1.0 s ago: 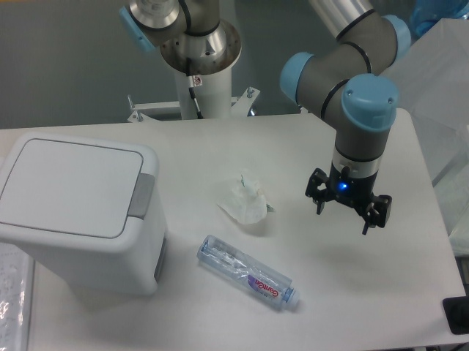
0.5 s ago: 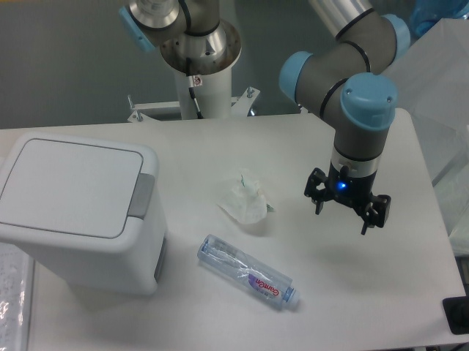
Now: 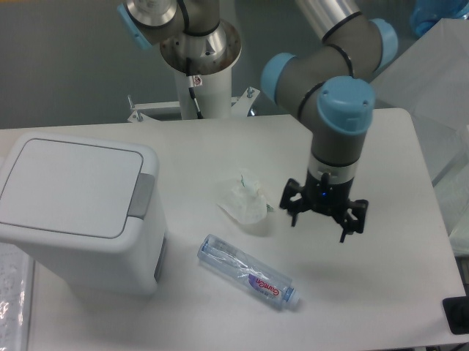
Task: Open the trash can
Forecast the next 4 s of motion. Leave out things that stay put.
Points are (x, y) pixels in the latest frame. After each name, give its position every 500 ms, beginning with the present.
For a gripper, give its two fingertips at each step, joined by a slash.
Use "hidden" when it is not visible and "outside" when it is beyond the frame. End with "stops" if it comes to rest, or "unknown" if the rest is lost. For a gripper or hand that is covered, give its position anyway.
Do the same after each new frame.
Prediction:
white trash can lid: (70, 187) (70, 187) (70, 187) (70, 187) (70, 187) (70, 187) (36, 170) (10, 158) (10, 158)
gripper: (343, 235)/(299, 220) (307, 256)/(258, 247) (256, 260)/(205, 245) (243, 232)/(188, 218) (198, 207)/(144, 190) (203, 214)/(151, 199) (204, 218)/(152, 203) (205, 217)/(152, 202) (262, 237)/(207, 226)

